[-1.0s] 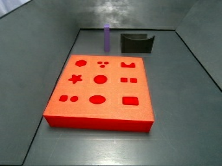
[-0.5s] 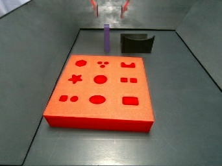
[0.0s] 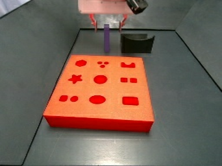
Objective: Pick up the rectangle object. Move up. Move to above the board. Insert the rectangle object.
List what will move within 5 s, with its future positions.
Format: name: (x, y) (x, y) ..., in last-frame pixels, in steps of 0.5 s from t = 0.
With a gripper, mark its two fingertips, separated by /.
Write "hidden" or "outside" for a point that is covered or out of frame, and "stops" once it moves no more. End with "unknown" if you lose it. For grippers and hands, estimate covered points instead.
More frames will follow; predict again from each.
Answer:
purple rectangular peg: (107, 38) (108, 38) (107, 37) (106, 37) (108, 26) (110, 15) (112, 4) hidden hidden hidden hidden
gripper: (120, 32)/(99, 33) (113, 37)/(104, 37) (113, 36)/(104, 36) (112, 36)/(103, 36) (112, 24)/(102, 24) (116, 9)/(106, 10) outside outside outside outside outside

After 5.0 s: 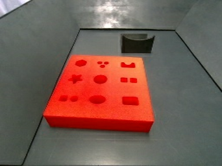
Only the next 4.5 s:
purple rectangular peg: hidden hidden (99, 12) (100, 25) (111, 41) (122, 56) (131, 69) (134, 77) (134, 88) (135, 95)
gripper: outside outside (110, 6)/(94, 1) (108, 31)/(98, 23) (108, 51)/(105, 41) (121, 67)/(120, 56) (136, 77)/(136, 65) (133, 83)/(134, 72) (135, 95)/(135, 83) (133, 106)/(132, 94)

